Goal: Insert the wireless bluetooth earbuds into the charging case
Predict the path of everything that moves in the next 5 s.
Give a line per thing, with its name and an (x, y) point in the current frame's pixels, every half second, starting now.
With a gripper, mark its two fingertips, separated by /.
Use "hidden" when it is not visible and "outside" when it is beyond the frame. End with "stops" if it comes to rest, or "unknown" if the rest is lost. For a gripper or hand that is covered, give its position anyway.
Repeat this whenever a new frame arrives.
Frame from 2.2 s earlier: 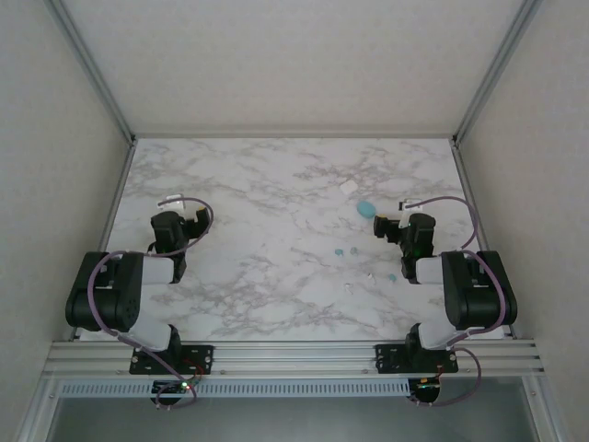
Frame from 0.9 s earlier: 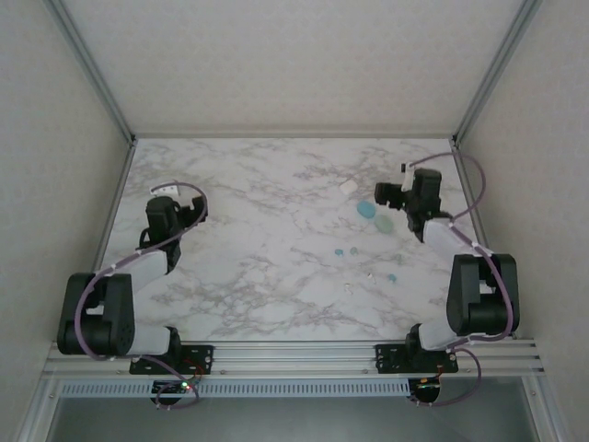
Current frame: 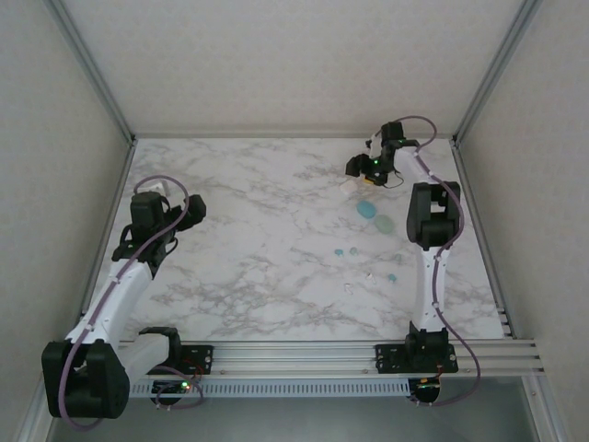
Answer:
white charging case: (349, 187) hidden hidden hidden hidden hidden (292, 195) (295, 192) stops
robot's left gripper: (164, 215)/(194, 202) (165, 219)/(195, 207) (165, 220)/(195, 207) (165, 220)/(195, 207) (165, 221)/(195, 208) (164, 218)/(192, 201) (216, 193)/(234, 181) (269, 187)/(281, 188) (287, 197)/(297, 199) (292, 197)/(299, 198) (293, 198)/(297, 199)
robot's right gripper: (346, 174)/(361, 181) (331, 189)/(345, 193) (319, 204)/(335, 205) (321, 197)/(340, 191) (323, 202)/(337, 195) (322, 204)/(332, 199) (291, 203)/(298, 189) stops

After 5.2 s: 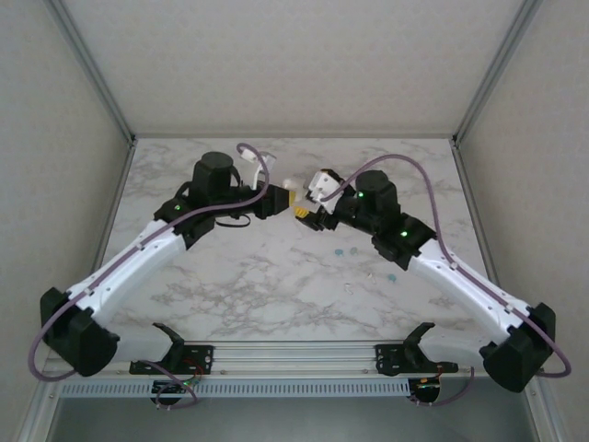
white charging case: (293, 188) (281, 187) (278, 181) (276, 181) (276, 181) (276, 181) (277, 182) (280, 183) (282, 184) stops
robot's left gripper: (288, 194)/(292, 195) (277, 187)/(281, 191) (277, 183)/(281, 187) (275, 182)/(279, 186) (276, 181)/(280, 186) (275, 180)/(280, 186) (273, 179)/(280, 185) (274, 181)/(279, 185) (279, 186)/(283, 191) stops
robot's right gripper: (295, 208)/(310, 181) (304, 182)/(315, 176) (288, 180)/(297, 181) (272, 175)/(278, 186) (271, 176)/(280, 184) (271, 176)/(280, 184) (270, 177)/(279, 186) (270, 178)/(282, 188) (294, 190)/(310, 183) (289, 197)/(305, 191) (290, 191)/(305, 186)

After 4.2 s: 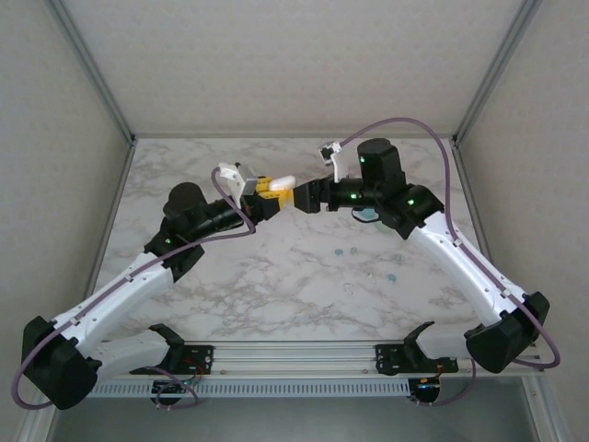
robot's left gripper: (281, 184)/(285, 190) (282, 184)/(286, 190) (282, 188)/(286, 194) (284, 193)/(287, 198) (278, 195)/(282, 200) stops
robot's right gripper: (289, 197)/(304, 191) (289, 195)/(305, 190) (290, 189)/(306, 185) (290, 179)/(308, 176) (346, 169)/(363, 172) (362, 250)/(376, 254) (359, 268)/(377, 273) (358, 273)/(376, 279) (353, 279)/(370, 285) (361, 276)/(374, 279) (361, 278)/(373, 279)

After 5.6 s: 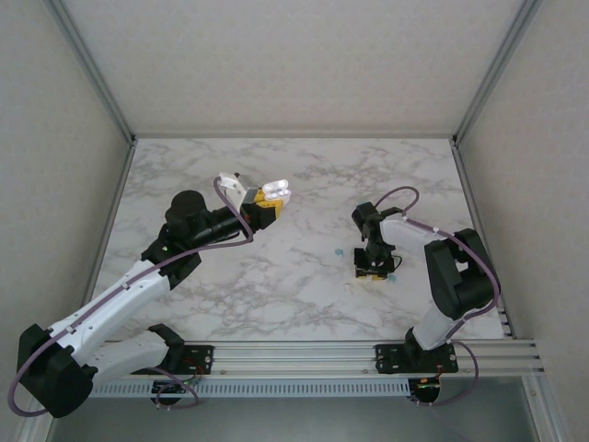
white charging case: (277, 192) (279, 193) (281, 195) (288, 198) (292, 199) (291, 198) (290, 198) (290, 197) stops
white earbud: (370, 275) hidden hidden hidden hidden hidden hidden hidden hidden (293, 200) (292, 198)
robot's left gripper: (275, 195)/(279, 200) (275, 195)/(279, 200) (278, 197)/(282, 202) (287, 202)/(291, 207) (291, 202)/(295, 207) (292, 202)/(295, 207) (290, 201)/(294, 206) (290, 201)/(294, 206) (290, 200)/(294, 206) (287, 203)/(291, 208) (282, 199)/(287, 204)
robot's right gripper: (361, 279)/(371, 280) (362, 279)/(370, 280) (355, 246)/(363, 247) (326, 193)/(334, 192) (299, 193)/(307, 191) (296, 192)/(303, 189) (293, 197)/(301, 193) (288, 203)/(300, 196) (288, 200)/(307, 193) (350, 188)/(368, 191) (349, 272)/(367, 274)

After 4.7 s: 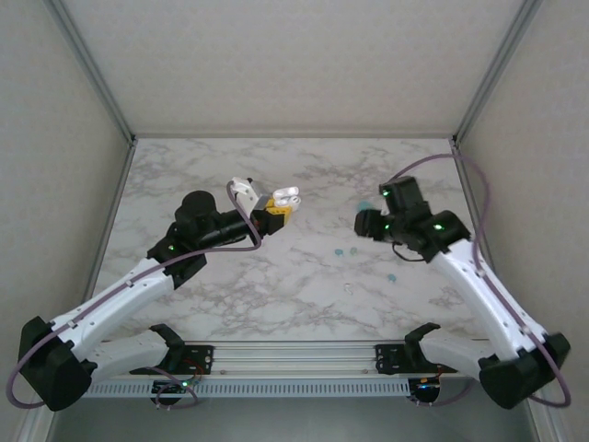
robot's right gripper: (358, 226)/(376, 229) (345, 274)/(364, 276) (341, 283)/(359, 283) (341, 286)/(355, 286) (342, 288)/(353, 287) (343, 286)/(351, 285) (329, 206)/(337, 207) (295, 186)/(302, 188) (282, 190)/(289, 191) stops

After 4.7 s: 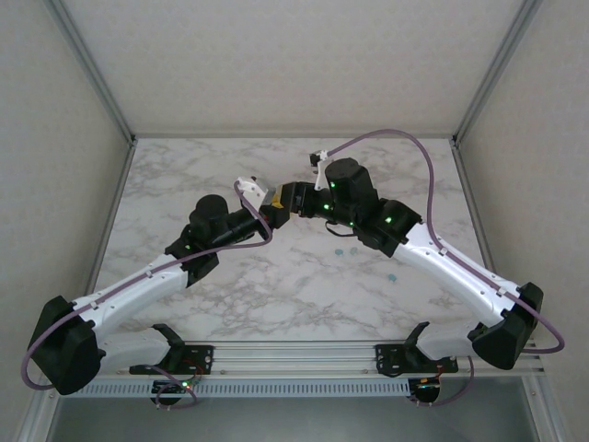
white charging case: hidden hidden (293, 203) (291, 203) (290, 203) hidden hidden hidden (275, 209) stops
robot's left gripper: (286, 195)/(291, 200) (287, 198)/(291, 202) (292, 208)/(296, 214) (290, 211)/(294, 217) (288, 207)/(292, 213) (283, 211)/(288, 212) (289, 215)/(294, 214) (279, 214)/(287, 211) (258, 211)/(273, 208) (240, 198)/(257, 195) (226, 189)/(245, 187)
robot's right gripper: (279, 194)/(290, 195) (285, 190)/(298, 189) (297, 175)/(315, 176) (289, 195)/(307, 194) (308, 202)/(329, 202) (351, 206)/(382, 217) (349, 209)/(379, 221) (346, 211)/(376, 223) (351, 213)/(381, 218) (355, 204)/(379, 203) (355, 210)/(374, 206)

